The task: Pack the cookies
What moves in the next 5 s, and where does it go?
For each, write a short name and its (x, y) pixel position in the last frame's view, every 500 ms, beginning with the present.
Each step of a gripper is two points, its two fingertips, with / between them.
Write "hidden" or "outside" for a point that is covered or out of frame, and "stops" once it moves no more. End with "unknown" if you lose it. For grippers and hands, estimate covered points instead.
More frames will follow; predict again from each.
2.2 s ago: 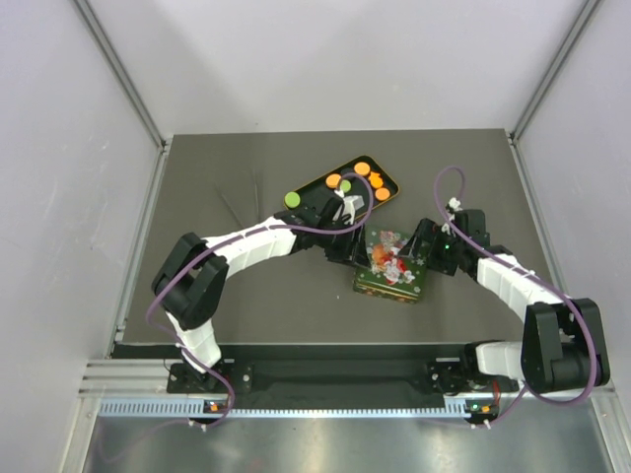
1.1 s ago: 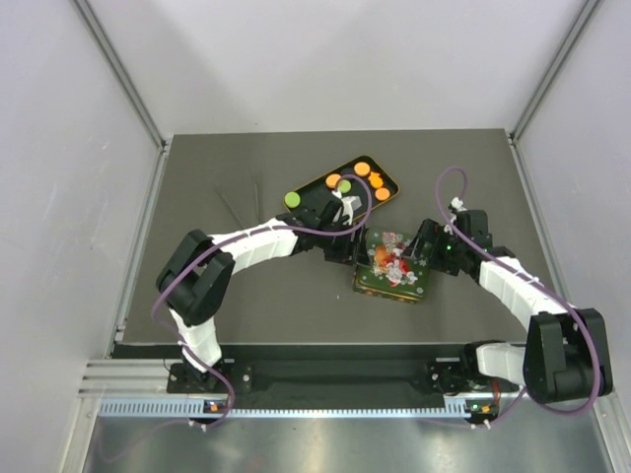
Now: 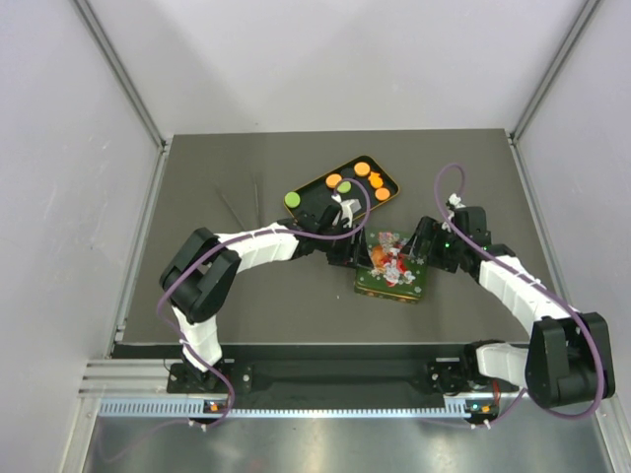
robot's left gripper: (358, 267)/(373, 267) (359, 268)/(373, 268) (360, 268)/(374, 268) (362, 270)/(375, 270) (362, 271)/(375, 270) (357, 273)/(374, 272) (335, 242)/(355, 237) (344, 243)/(359, 237) stops
robot's right gripper: (401, 252)/(426, 261) (400, 251)/(426, 260) (400, 251)/(427, 259) (400, 252)/(428, 260) (398, 251)/(426, 258) (393, 247)/(419, 254) (387, 244)/(414, 250) (386, 243)/(412, 249) (386, 242)/(412, 247) (386, 241)/(413, 247) (390, 236)/(418, 244)

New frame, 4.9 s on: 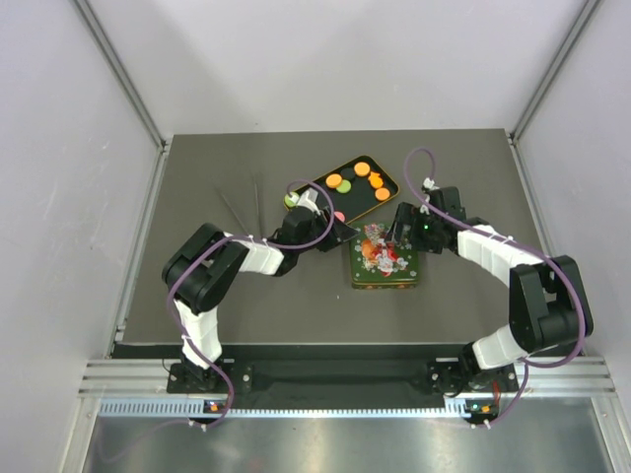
green Christmas tin lid: (384, 252) (384, 253) (386, 256) (384, 263) (365, 273) (361, 272) (349, 279) (349, 280) (353, 278) (360, 272) (363, 269)
robot's left gripper: (348, 240)/(356, 236) (349, 240)/(357, 236) (348, 244)/(355, 240) (345, 265)/(359, 260) (324, 260)/(342, 256) (331, 261)/(349, 258) (323, 250)/(343, 247) (305, 290)/(325, 285) (319, 291)/(337, 286) (329, 283)/(347, 278) (331, 279)/(350, 275)
robot's right gripper: (387, 240)/(414, 246) (399, 225)/(424, 236) (396, 221)/(409, 226) (373, 213)/(395, 215) (402, 193)/(430, 201) (396, 235)/(426, 241) (392, 235)/(421, 241) (388, 233)/(416, 239) (380, 242)/(407, 247) (381, 245)/(408, 251) (390, 242)/(416, 252)

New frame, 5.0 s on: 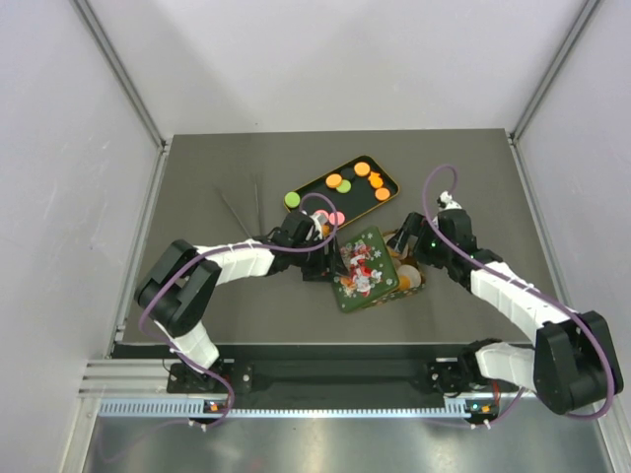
green Christmas tin lid: (363, 269) (363, 269) (365, 269) (373, 269) (376, 269) (379, 268) (386, 267) (382, 268) stops
robot's left gripper: (331, 279)/(350, 275) (331, 276)/(349, 273) (332, 275)/(350, 271) (335, 274)/(354, 271) (337, 273)/(356, 270) (340, 269)/(359, 266) (349, 265)/(368, 263) (345, 265)/(365, 263) (341, 263)/(362, 262) (342, 260)/(363, 259) (345, 258)/(366, 258)
robot's right gripper: (390, 242)/(416, 252) (396, 238)/(422, 250) (389, 245)/(415, 251) (392, 252)/(420, 256) (401, 240)/(432, 243) (395, 243)/(424, 246) (389, 248)/(418, 251) (384, 251)/(412, 255) (381, 255)/(409, 260) (381, 257)/(408, 263) (382, 267)/(410, 273)

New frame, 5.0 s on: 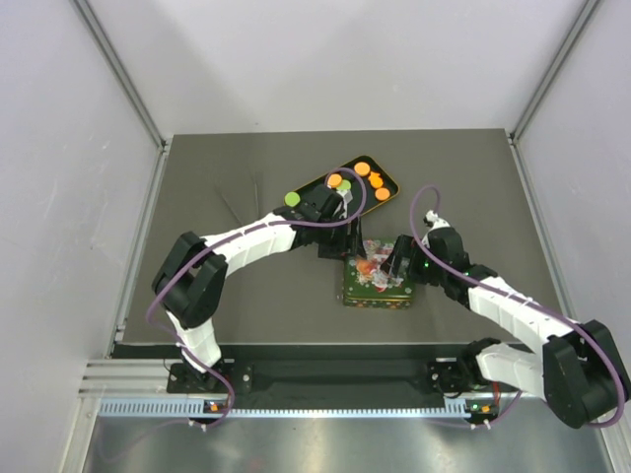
green Christmas tin lid: (379, 269) (379, 270) (379, 271) (378, 270) (355, 266) (358, 267) (360, 266) stops
cookie tin base: (378, 276) (378, 277) (378, 277) (377, 276) (355, 272) (357, 273) (359, 273) stops
robot's left gripper: (345, 259)/(365, 258) (338, 266)/(359, 266) (341, 281)/(362, 281) (343, 288)/(363, 288) (322, 282)/(343, 281) (323, 274)/(344, 273) (324, 271)/(345, 271) (324, 271)/(345, 271) (325, 270)/(346, 270) (325, 268)/(346, 268) (327, 256)/(348, 256)
robot's right gripper: (382, 267)/(410, 272) (384, 271)/(412, 276) (384, 276)/(412, 281) (386, 277)/(405, 282) (368, 275)/(385, 278) (363, 293)/(385, 296) (371, 301)/(390, 306) (375, 292)/(393, 299) (374, 294)/(384, 299) (373, 293)/(383, 296) (394, 253)/(417, 263)

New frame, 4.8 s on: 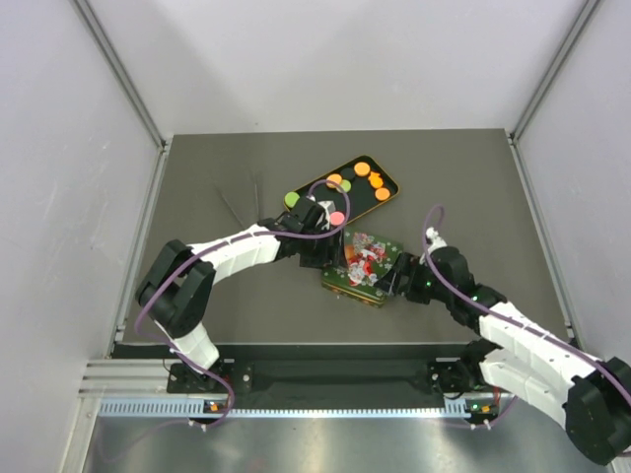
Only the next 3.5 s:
green Christmas tin lid: (363, 265) (362, 262) (362, 259) (368, 255) (376, 249) (376, 247) (387, 244) (406, 241)
cookie tin base: (362, 271) (361, 268) (361, 265) (366, 261) (374, 255) (374, 254) (385, 252) (405, 248)
robot's left gripper: (325, 267)/(347, 267) (327, 258)/(348, 258) (328, 257)/(349, 257) (332, 255)/(353, 256) (343, 233)/(364, 235) (328, 234)/(349, 235) (337, 250)/(357, 249) (369, 240)/(388, 239)
robot's right gripper: (376, 283)/(398, 289) (393, 251)/(415, 263) (391, 243)/(400, 247) (398, 250)/(403, 253) (408, 257)/(431, 266) (398, 241)/(422, 248) stops

